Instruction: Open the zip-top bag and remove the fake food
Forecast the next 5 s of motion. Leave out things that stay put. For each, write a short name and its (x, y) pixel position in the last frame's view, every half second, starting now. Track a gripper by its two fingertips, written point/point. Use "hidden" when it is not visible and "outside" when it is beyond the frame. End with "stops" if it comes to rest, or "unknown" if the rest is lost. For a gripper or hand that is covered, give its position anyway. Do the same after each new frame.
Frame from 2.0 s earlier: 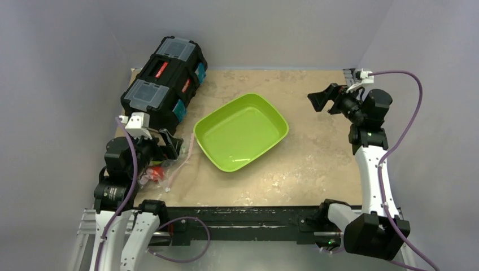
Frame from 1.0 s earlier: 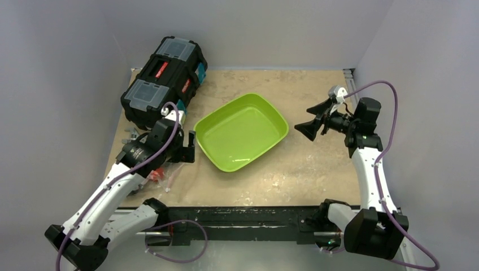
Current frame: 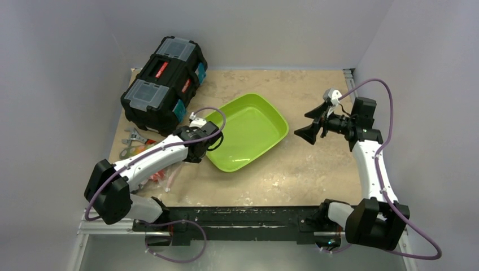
clear zip-top bag with fake food: (159, 164) (156, 164) (151, 164) (157, 160) (168, 147) (175, 130) (186, 126) (218, 127) (247, 127) (259, 129) (267, 133)
robot's left gripper: (182, 157)/(188, 158) (182, 163)/(182, 163) (176, 158)/(176, 158) (167, 143)/(167, 143) (162, 128)/(162, 128) (161, 114)/(161, 114) (178, 107)/(178, 107) (220, 106)/(220, 106) (254, 103)/(254, 103) (268, 109)/(268, 109) (276, 111)/(276, 111)
robot's right gripper: (295, 131)/(304, 116) (295, 131)/(304, 115) (295, 131)/(304, 115) (295, 131)/(304, 115) (295, 132)/(304, 116) (295, 133)/(303, 117) (295, 133)/(303, 117) (291, 138)/(298, 121) (290, 142)/(292, 119) (285, 122)/(285, 97) (277, 111)/(277, 110)

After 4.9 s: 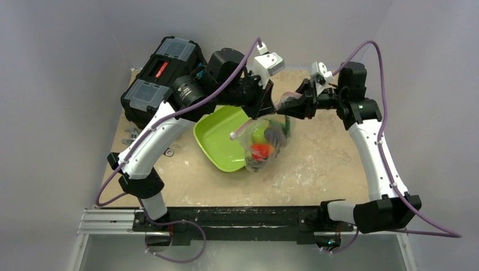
clear zip-top bag with fake food: (264, 135) (288, 118) (297, 121) (296, 133) (297, 142) (297, 144) (298, 144) (299, 147) (305, 149) (305, 149) (302, 152)
robot's left gripper: (276, 111)/(276, 111) (258, 111)/(271, 126) (228, 136)/(240, 158) (236, 140)/(247, 161) (245, 144)/(255, 166) (247, 146)/(258, 168) (258, 140)/(268, 159) (267, 147)/(268, 148) (278, 142)/(279, 143) (277, 143)/(278, 145) (263, 138)/(271, 156)
robot's right gripper: (277, 111)/(277, 109) (300, 102)/(300, 102) (311, 106)/(311, 106) (309, 123)/(309, 123) (305, 132)/(305, 132) (304, 133)/(304, 133) (304, 133)/(304, 133) (307, 137)/(310, 125) (287, 143)/(286, 121) (282, 139)/(282, 139) (281, 139)/(281, 139)

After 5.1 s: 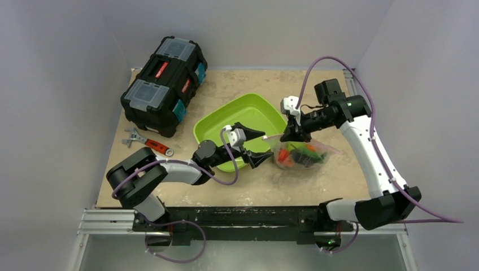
clear zip-top bag with fake food: (302, 153) (302, 153) (302, 153) (301, 154) (297, 155) (294, 159) (292, 162) (291, 163) (291, 163) (288, 159) (286, 154)
robot's left gripper: (266, 135)/(273, 153) (273, 142)/(273, 142) (274, 142)/(274, 142) (274, 142)/(274, 142) (270, 140)/(270, 140) (264, 142)/(264, 142) (259, 138)/(264, 151) (253, 139)/(258, 158) (268, 146)/(268, 146) (258, 141)/(258, 141) (254, 137)/(254, 137)
robot's right gripper: (281, 140)/(281, 140) (280, 141)/(280, 141) (271, 143)/(269, 134) (265, 139)/(264, 137) (267, 136)/(267, 136) (271, 141)/(271, 141) (271, 144)/(271, 144) (271, 145)/(271, 145) (271, 146)/(271, 146) (273, 143)/(273, 143) (287, 135)/(287, 135)

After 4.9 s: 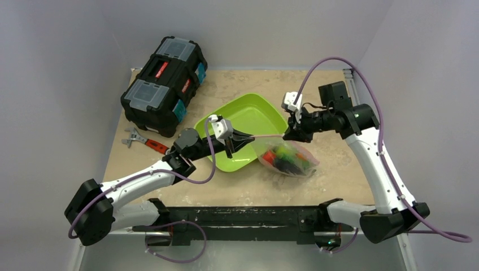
clear zip-top bag with fake food: (286, 155) (286, 151) (285, 146) (284, 146) (287, 149) (287, 150) (287, 150) (296, 138) (316, 113) (302, 114) (294, 119)
robot's left gripper: (254, 137)/(254, 137) (255, 130)/(255, 130) (251, 124)/(251, 124) (249, 122)/(249, 122) (255, 125)/(255, 125) (256, 127)/(256, 127) (257, 127)/(257, 127) (236, 128)/(247, 146) (225, 139)/(238, 153) (228, 145)/(241, 154) (247, 152)/(258, 154)
robot's right gripper: (285, 136)/(285, 136) (307, 130)/(307, 130) (314, 127)/(314, 127) (320, 128)/(321, 127) (286, 137)/(289, 122) (284, 125)/(287, 117) (285, 130)/(287, 127) (303, 115)/(303, 115) (322, 71)/(322, 71) (298, 121)/(298, 121) (290, 120)/(290, 120)

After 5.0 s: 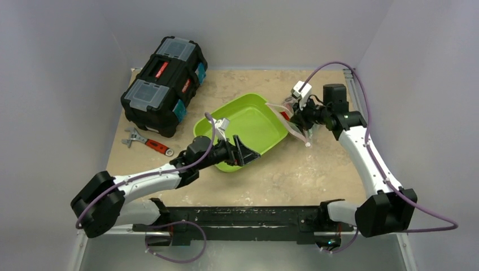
clear zip-top bag with fake food: (293, 120) (302, 123) (302, 124) (303, 124) (299, 126) (293, 130) (291, 134) (291, 134) (291, 134) (288, 137) (285, 140)
green plastic tray: (241, 132) (241, 132) (241, 131) (239, 129) (228, 128) (218, 128) stops
robot's left gripper: (248, 153)/(259, 155) (244, 152)/(258, 159) (249, 142)/(262, 158) (248, 157)/(251, 161) (244, 151)/(244, 151) (242, 145)/(255, 150) (263, 151)/(272, 150) (278, 141)/(282, 139) (278, 139)/(279, 139) (274, 151)/(274, 151) (266, 162)/(266, 162)
robot's right gripper: (290, 119)/(290, 119) (307, 125)/(307, 125) (306, 127)/(306, 127) (307, 126)/(307, 126) (304, 127)/(304, 127) (288, 137)/(288, 137) (284, 137)/(284, 137) (284, 138)/(284, 138) (284, 138)/(284, 138) (284, 139)/(284, 139) (281, 142)/(281, 142)

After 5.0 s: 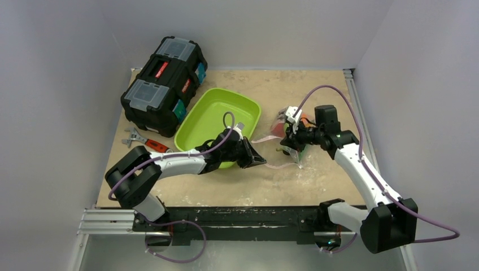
robot's left gripper: (266, 162)/(266, 162) (263, 166)/(263, 166) (252, 166)/(261, 164) (239, 149)/(250, 156) (254, 153)/(263, 165) (266, 156)/(275, 169) (271, 153)/(278, 160) (277, 155)/(283, 161) (278, 156)/(284, 162) (280, 161)/(280, 161) (277, 154)/(277, 154)

